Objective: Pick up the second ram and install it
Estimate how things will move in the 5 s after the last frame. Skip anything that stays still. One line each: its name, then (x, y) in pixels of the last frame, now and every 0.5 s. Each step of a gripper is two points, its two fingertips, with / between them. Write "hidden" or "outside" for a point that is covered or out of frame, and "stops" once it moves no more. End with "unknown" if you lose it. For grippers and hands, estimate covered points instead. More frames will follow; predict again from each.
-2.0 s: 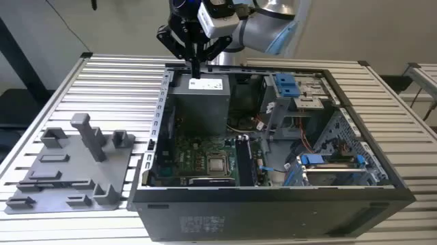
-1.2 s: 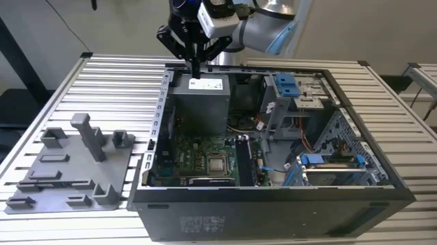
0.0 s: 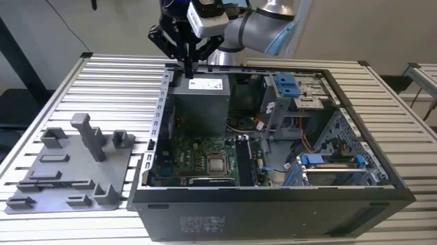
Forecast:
gripper: (190, 63)/(190, 63) (189, 63)/(188, 63) (187, 63)/(187, 63) (184, 63)/(184, 63) (182, 63)/(181, 63) (181, 63)/(181, 63) (181, 63)/(181, 63) (181, 63)/(180, 63) (178, 63)/(178, 63) (174, 63)/(173, 63) (168, 64)/(168, 64)

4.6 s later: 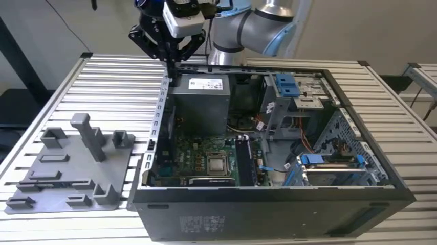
gripper: (173, 63)/(172, 63) (167, 64)/(166, 64) (161, 64)/(161, 64) (156, 64)/(156, 64) (150, 64)/(150, 64) (144, 65)/(143, 65) (138, 65)/(138, 65) (131, 65)/(131, 65) (123, 66)/(123, 66) (115, 66)/(115, 66) (107, 66)/(106, 66)

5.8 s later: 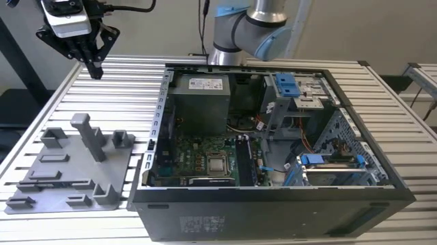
gripper: (94, 67)/(93, 67) (86, 67)/(86, 67) (79, 68)/(79, 68) (72, 68)/(71, 68) (63, 69)/(62, 69) (56, 69)/(55, 69) (49, 69)/(49, 69) (43, 70)/(43, 70) stops

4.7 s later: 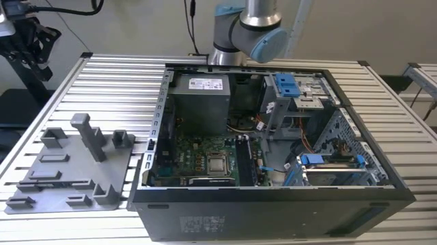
gripper: (42, 71)/(41, 71) (42, 72)/(41, 72) (41, 73)/(41, 73) (39, 76)/(39, 76) (36, 81)/(36, 81) (36, 85)/(35, 85) (34, 91)/(33, 91) (30, 93)/(30, 93) (28, 95)/(27, 95) (26, 100)/(25, 100) (23, 105)/(23, 105)

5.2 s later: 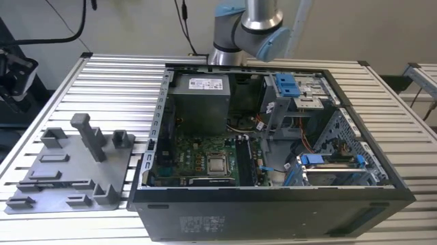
gripper: (22, 107)/(22, 107) (21, 111)/(20, 111) (19, 115)/(18, 115) (17, 119)/(17, 119) stops

